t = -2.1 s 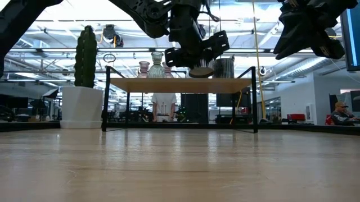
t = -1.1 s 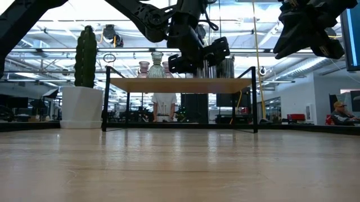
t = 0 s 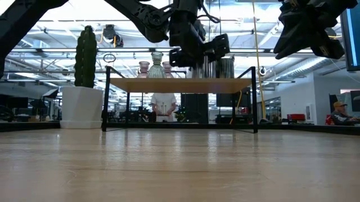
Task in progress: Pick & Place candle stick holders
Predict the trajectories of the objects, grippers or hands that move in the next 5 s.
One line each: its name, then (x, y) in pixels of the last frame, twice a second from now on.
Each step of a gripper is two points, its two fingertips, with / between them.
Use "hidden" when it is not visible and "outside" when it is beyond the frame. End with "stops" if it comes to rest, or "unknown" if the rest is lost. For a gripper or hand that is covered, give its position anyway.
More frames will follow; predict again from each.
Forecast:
robot's left gripper: (197, 63)/(219, 57) (197, 53)/(219, 47) (202, 36)/(227, 30) (195, 31)/(223, 30) (183, 24)/(211, 29) (189, 29)/(218, 26) (207, 52)/(217, 49) (211, 53)/(213, 53) (209, 59)/(209, 59) (209, 63)/(209, 63) (208, 48)/(208, 48)
robot's right gripper: (272, 57)/(275, 60) (273, 57)/(276, 60) (274, 57)/(276, 61) (277, 62)/(280, 64) stops

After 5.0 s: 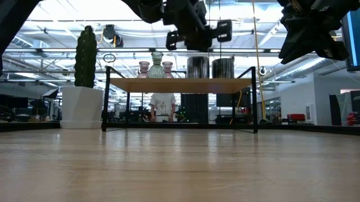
robot's left gripper: (208, 48)/(208, 48) (203, 60)/(203, 60) (203, 63)/(204, 63) (210, 25)/(210, 25) (199, 28)/(199, 28) (158, 35)/(158, 35) (134, 52)/(134, 52) (128, 53)/(128, 52) (127, 54)/(128, 53) stops
robot's right gripper: (277, 62)/(280, 65) (277, 62)/(280, 65) (278, 62)/(280, 65) (296, 67)/(298, 70) (309, 56)/(309, 60) outside outside outside outside outside outside

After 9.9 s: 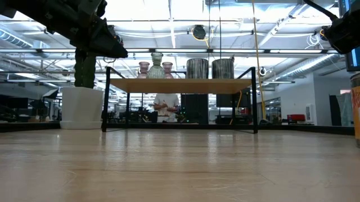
candle jar with orange label: (359, 110) (359, 110) (359, 102) (359, 102) (354, 103) (343, 99) (320, 81) (314, 95) (318, 111) (313, 112) (311, 112)
robot's left gripper: (128, 56)/(129, 54) (128, 56)/(129, 54) (128, 56)/(129, 54) (128, 56)/(129, 54) (128, 56)/(129, 54) (128, 56)/(129, 54) (128, 56)/(129, 54) (128, 56)/(129, 54) (134, 44)/(135, 42) (136, 39)/(137, 37) (166, 39)/(168, 34)
robot's right gripper: outside outside outside outside outside (358, 88)/(358, 88) (337, 79)/(337, 79) (322, 85)/(322, 85) (321, 97)/(321, 97) (310, 96)/(311, 96) (307, 95)/(311, 97)

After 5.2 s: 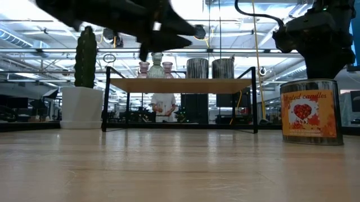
candle jar with orange label: (311, 112) (305, 112) (298, 112) (298, 106) (275, 84) (235, 54) (225, 61) (222, 64) stops
robot's left gripper: (190, 41)/(195, 31) (202, 56)/(210, 42) (202, 58)/(209, 44) (201, 59)/(209, 46) (192, 77)/(200, 66) (189, 82)/(197, 72) stops
robot's right gripper: (310, 95)/(315, 98) (314, 111)/(321, 114) (322, 122)/(324, 123) (317, 117)/(317, 117) (277, 76)/(277, 76) (240, 46)/(240, 46) (230, 56)/(230, 56) (226, 59)/(226, 59) (221, 61)/(222, 61) (219, 58)/(222, 59) (220, 51)/(222, 52)

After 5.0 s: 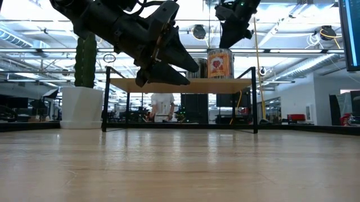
robot's left gripper: (189, 83)/(198, 70) (191, 81)/(199, 68) (191, 80)/(200, 67) (191, 80)/(200, 67) (191, 80)/(200, 67) (191, 80)/(200, 67) (191, 80)/(200, 67) (179, 27)/(182, 10) (133, 20)/(130, 2) (107, 26)/(102, 10) (101, 28)/(96, 14)
robot's right gripper: (220, 51)/(222, 52) (212, 49)/(212, 49) (212, 59)/(212, 59) (210, 56)/(210, 56) (222, 53)/(222, 53) (224, 61)/(224, 61) (223, 48)/(223, 48) (246, 8)/(246, 8) (268, 18)/(268, 18) (281, 38)/(281, 38) (283, 54)/(283, 54)

